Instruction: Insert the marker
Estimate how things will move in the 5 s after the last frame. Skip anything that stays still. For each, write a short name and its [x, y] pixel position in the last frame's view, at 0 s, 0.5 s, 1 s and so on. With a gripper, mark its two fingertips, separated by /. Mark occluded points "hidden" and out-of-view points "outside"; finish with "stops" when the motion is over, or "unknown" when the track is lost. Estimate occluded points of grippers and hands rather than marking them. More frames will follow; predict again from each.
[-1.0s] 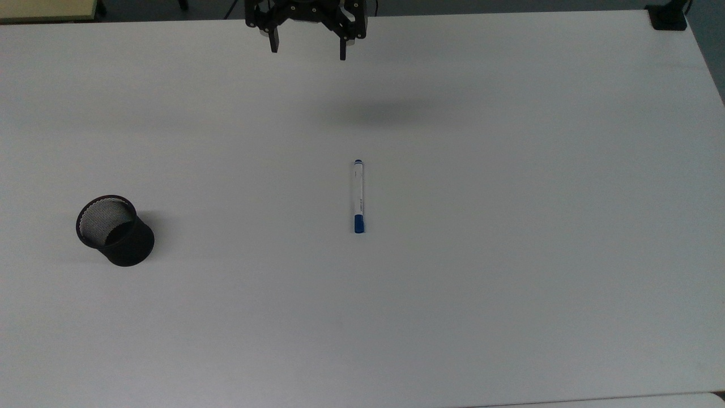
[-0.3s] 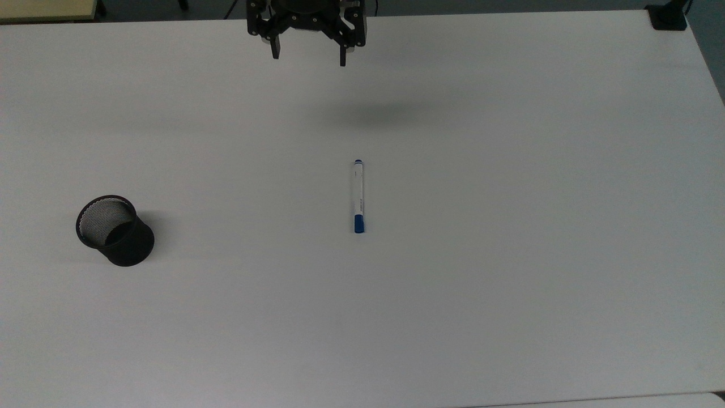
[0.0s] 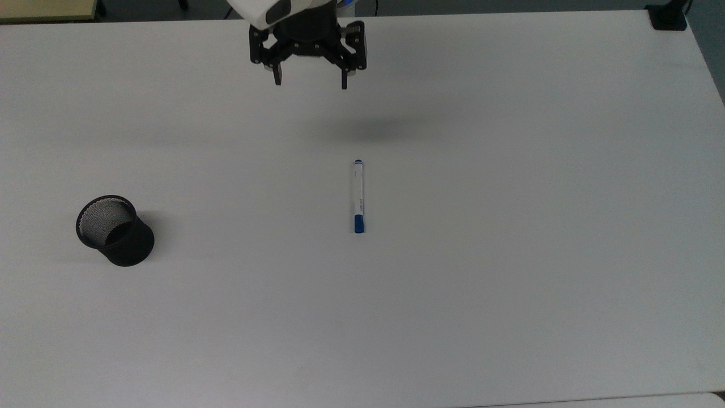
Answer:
white marker with blue cap: [359, 197] [359, 197] [359, 197] [359, 197] [359, 197] [357, 197] [317, 207] [216, 206] [117, 212] [86, 225] [92, 230]
gripper: [281, 79]/[341, 82] [291, 151]/[345, 153] [320, 184]/[370, 186] [330, 204]/[367, 207] [340, 212]/[370, 214] [351, 218]/[360, 218] [327, 228]/[336, 229] [198, 214]/[209, 217] [85, 226]/[95, 231] [52, 240]/[62, 245] [67, 239]/[84, 247]

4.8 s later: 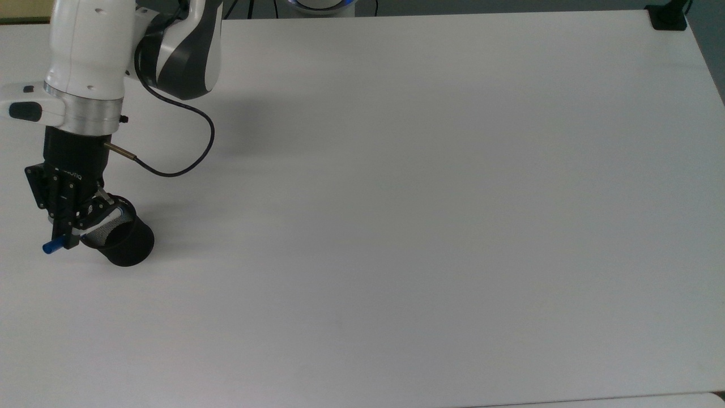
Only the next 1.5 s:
white marker with blue cap: [88, 229] [98, 231] [105, 233] [105, 233]
gripper: [60, 241]/[70, 246] [57, 228]/[97, 247] [137, 230]/[195, 248] [227, 157]/[290, 171]

